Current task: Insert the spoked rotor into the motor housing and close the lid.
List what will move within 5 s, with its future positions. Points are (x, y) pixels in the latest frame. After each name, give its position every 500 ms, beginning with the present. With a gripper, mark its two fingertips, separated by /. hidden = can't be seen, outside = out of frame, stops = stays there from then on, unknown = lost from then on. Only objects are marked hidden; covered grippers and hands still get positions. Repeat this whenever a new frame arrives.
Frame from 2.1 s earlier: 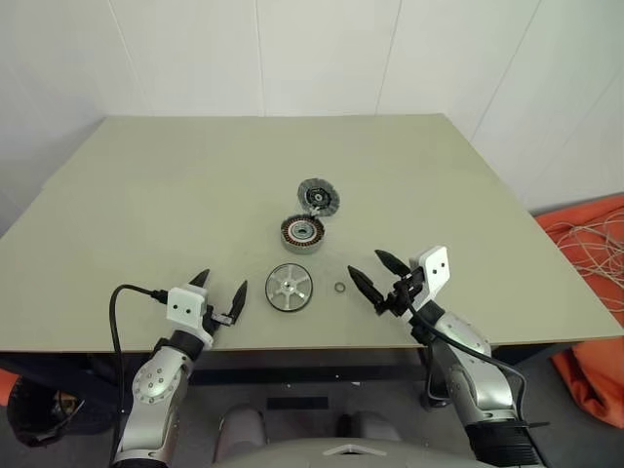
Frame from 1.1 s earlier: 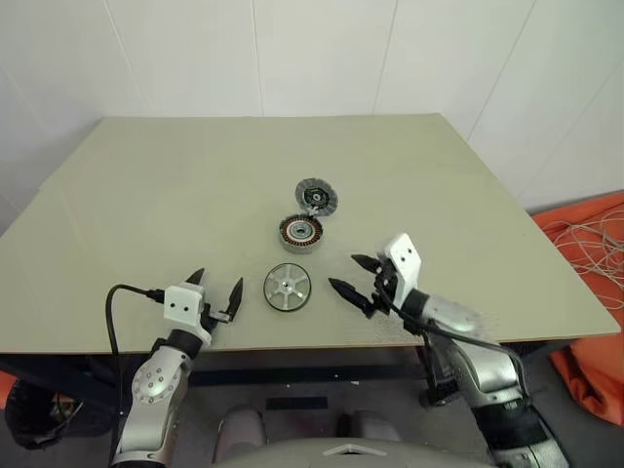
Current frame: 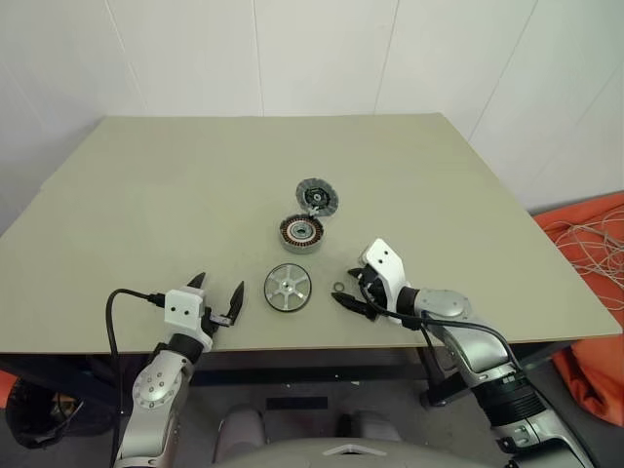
small metal ring: (339, 287) (339, 287) (339, 287) (339, 287) (338, 285) (330, 273) (305, 240) (298, 233) stops
right gripper: (331, 293)/(347, 271) (329, 288)/(342, 271) (327, 288)/(342, 268) (326, 294)/(341, 272) (329, 292)/(340, 274) (326, 276)/(331, 267) (301, 243)/(306, 236) (295, 236)/(299, 230) stops

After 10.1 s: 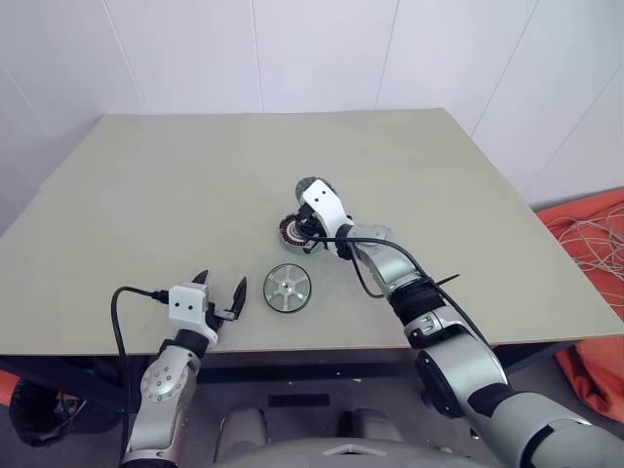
left gripper: (208, 269)/(246, 277) (208, 269)/(246, 277) (207, 270)/(246, 277) (207, 270)/(246, 277) (207, 270)/(246, 277) (208, 269)/(246, 276) (213, 268)/(248, 276) (238, 272)/(258, 277) (266, 281)/(269, 282) (279, 278)/(278, 281) (291, 275)/(287, 280)
right gripper: (295, 229)/(297, 223) (299, 231)/(301, 226) (297, 230)/(299, 224) (293, 228)/(292, 220) (293, 229)/(291, 221) (298, 225)/(301, 219) (310, 222)/(314, 219) (325, 239)/(328, 236) (328, 252)/(331, 248) (328, 256)/(331, 252) (329, 260)/(331, 257)

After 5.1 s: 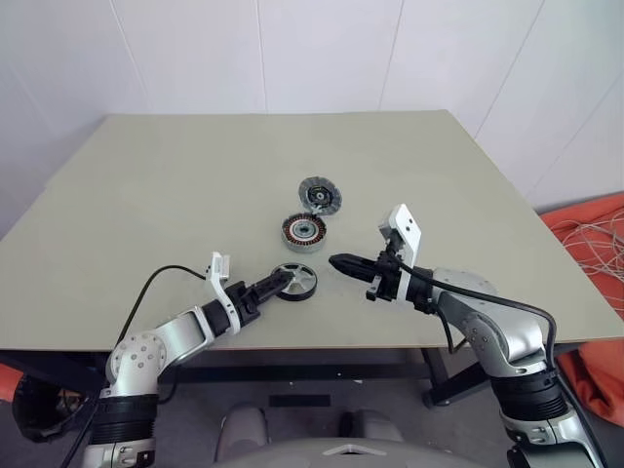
spoked rotor: (293, 282) (291, 262) (287, 238) (294, 225) (302, 225) (309, 226) (310, 227) (308, 227) (306, 229) (303, 230) (301, 230)
left gripper: (293, 274)/(289, 280) (288, 257)/(284, 264) (282, 237)/(279, 244) (287, 226)/(285, 234) (295, 226)/(293, 235) (302, 221)/(299, 231) (304, 211)/(300, 223) (300, 207)/(298, 216) (289, 208)/(290, 212) (257, 226)/(273, 223) (242, 242)/(268, 239)
right gripper: (329, 260)/(331, 257) (326, 260)/(329, 257) (325, 259)/(328, 256) (322, 258)/(325, 255) (321, 257)/(324, 254) (321, 257)/(324, 254) (321, 257)/(324, 254) (320, 258)/(323, 255) (319, 257)/(322, 254) (310, 244)/(314, 240) (295, 227)/(297, 222)

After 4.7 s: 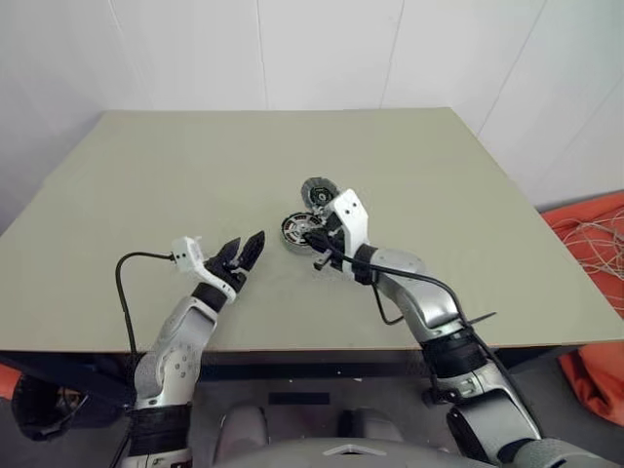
spoked rotor: (302, 230) (299, 230) (299, 230) (299, 230) (299, 230) (299, 230) (299, 230) (298, 229) (313, 232) (335, 239) (321, 248)
round motor housing: (302, 234) (299, 234) (299, 234) (299, 234) (299, 234) (299, 234) (299, 234) (298, 233) (312, 236) (332, 244) (320, 252)
round gray motor lid: (321, 197) (319, 196) (319, 196) (319, 196) (319, 196) (319, 196) (320, 197) (321, 198) (346, 205) (381, 216) (362, 228)
left gripper: (240, 237)/(264, 231) (243, 246)/(270, 245) (244, 246)/(271, 245) (246, 248)/(272, 246) (247, 248)/(273, 246) (248, 249)/(273, 246) (248, 248)/(274, 245) (248, 248)/(274, 245) (250, 248)/(275, 245) stops
right gripper: (303, 236)/(308, 231) (290, 220)/(290, 215) (292, 227)/(294, 220) (293, 238)/(296, 226) (297, 251)/(298, 229) (301, 264)/(300, 232) (305, 260)/(304, 228) (312, 254)/(310, 223) (321, 255)/(324, 222) (332, 261)/(340, 224) (291, 249)/(307, 217)

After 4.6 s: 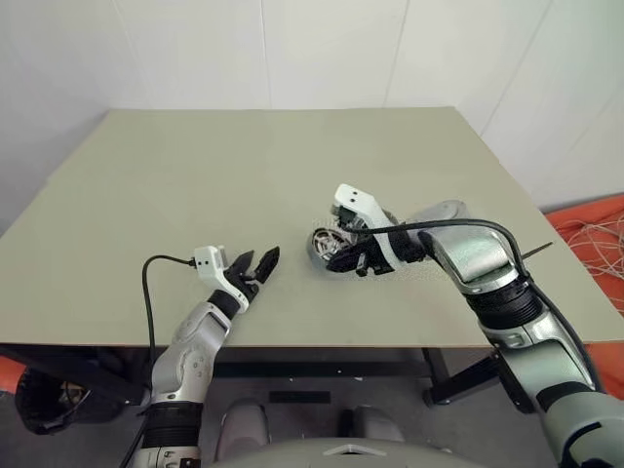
spoked rotor: (331, 244) (319, 249) (307, 253) (300, 256) (300, 256) (300, 256) hidden hidden hidden hidden hidden
round motor housing: (329, 249) (318, 253) (307, 258) (300, 260) stops
round gray motor lid: (375, 223) (359, 229) (342, 235) (332, 238) (332, 238) (332, 238) (318, 247) (304, 256) stops
right gripper: (327, 267)/(336, 228) (282, 244)/(300, 214) (238, 221)/(263, 200) (215, 177)/(244, 162) (286, 214)/(301, 205) (340, 240)/(344, 235) (312, 247)/(317, 243) (284, 255)/(289, 251) (282, 250)/(293, 234) (285, 249)/(303, 220) (286, 263)/(302, 233)

